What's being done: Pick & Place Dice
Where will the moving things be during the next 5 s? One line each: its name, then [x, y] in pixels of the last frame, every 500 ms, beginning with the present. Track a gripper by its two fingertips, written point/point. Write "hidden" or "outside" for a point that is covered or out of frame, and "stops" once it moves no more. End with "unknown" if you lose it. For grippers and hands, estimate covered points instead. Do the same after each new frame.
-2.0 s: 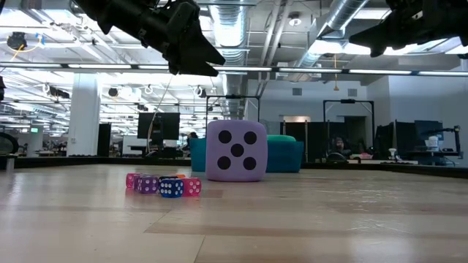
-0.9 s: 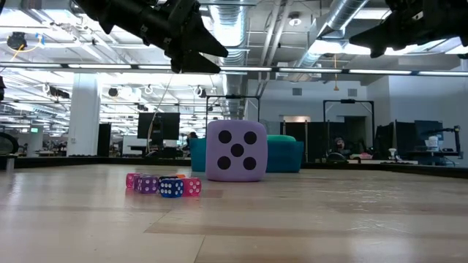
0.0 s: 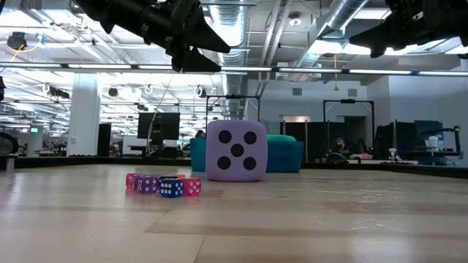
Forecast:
robot's left gripper: [221, 68]/[230, 49] [222, 67]/[230, 47] [234, 87]/[244, 70] [237, 103]/[247, 86] [232, 121]/[244, 109] [232, 121]/[243, 110] [240, 134]/[251, 124] [239, 135]/[250, 125] [244, 130]/[257, 117] [243, 131]/[257, 117] [237, 138]/[251, 121]

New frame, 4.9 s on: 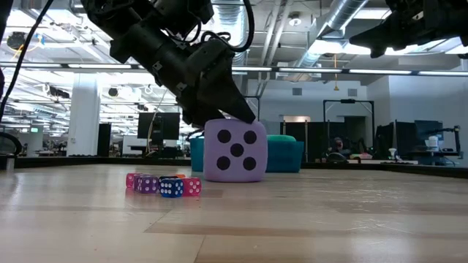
robot's left gripper: [237, 138]/[251, 122] [233, 117]/[243, 95] [224, 111]/[238, 96] [228, 127]/[244, 116] [229, 123]/[244, 113] [230, 122]/[246, 111] [232, 119]/[248, 104] [227, 125]/[243, 114] [229, 118]/[245, 104] [226, 121]/[241, 108] [229, 121]/[244, 108]

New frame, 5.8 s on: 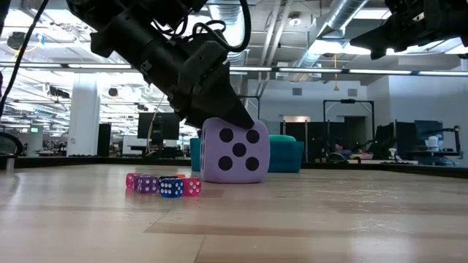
large purple die: [235, 150] [235, 150] [235, 150] [235, 150] [234, 125] [234, 82] [234, 75] [249, 80] [260, 96] [261, 109] [261, 116]
robot's left gripper: [233, 137]/[250, 128] [232, 139]/[251, 128] [232, 139]/[251, 128] [233, 139]/[250, 128] [236, 107]/[251, 92] [226, 72]/[243, 62] [221, 68]/[240, 57] [248, 71]/[268, 62] [246, 88]/[266, 79] [251, 103]/[272, 97] [253, 112]/[274, 106]

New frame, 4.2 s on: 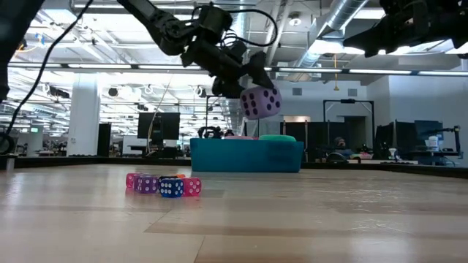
large purple die: [261, 102] [261, 114] [261, 117] stops
robot's left gripper: [252, 93]/[273, 85] [252, 107]/[273, 100] [252, 111]/[273, 105] [252, 111]/[274, 104] [253, 111]/[275, 104] [253, 111]/[275, 104] [252, 111]/[274, 104] [253, 111]/[275, 104] [253, 111]/[275, 104] [254, 109]/[276, 102] [258, 106]/[279, 100]
robot's right gripper: [343, 44]/[343, 44] [343, 45]/[343, 45] [342, 46]/[342, 46] [342, 46]/[342, 46] [342, 46]/[342, 46] [342, 46]/[342, 46] [323, 54]/[323, 54] [294, 86]/[294, 86] [270, 88]/[270, 88] [264, 92]/[264, 92] [266, 96]/[266, 96]

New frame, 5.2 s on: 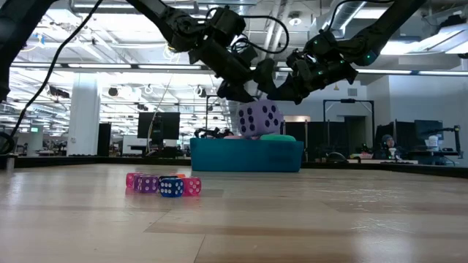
robot's left gripper: [256, 102]/[277, 95] [255, 97]/[276, 90] [248, 75]/[268, 67] [245, 74]/[263, 67] [247, 73]/[265, 66] [254, 68]/[272, 61] [253, 70]/[271, 63] [253, 85]/[270, 79] [220, 63]/[235, 53] [193, 61]/[204, 50] [190, 65]/[201, 54]
robot's right gripper: [266, 97]/[266, 97] [264, 87]/[264, 87] [277, 58]/[277, 58] [307, 33]/[307, 33] [335, 12]/[335, 12] [333, 37]/[333, 37] [336, 26]/[336, 26] [338, 18]/[338, 18] [332, 28]/[332, 28] [326, 23]/[326, 23] [324, 27]/[324, 27]

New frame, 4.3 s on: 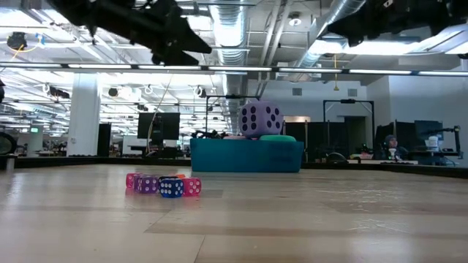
robot's left gripper: [200, 61]/[212, 50] [190, 65]/[201, 54] [190, 65]/[201, 54] [190, 65]/[201, 54] [191, 65]/[201, 54] [190, 65]/[201, 54] [190, 65]/[201, 54] [190, 65]/[201, 54] [193, 60]/[204, 44] [200, 84]/[212, 71] [185, 113]/[194, 91]
robot's right gripper: [327, 29]/[327, 29] [326, 24]/[326, 24] [324, 23]/[324, 23] [323, 32]/[323, 32] [322, 28]/[322, 28] [319, 39]/[319, 39] [322, 34]/[322, 34] stops

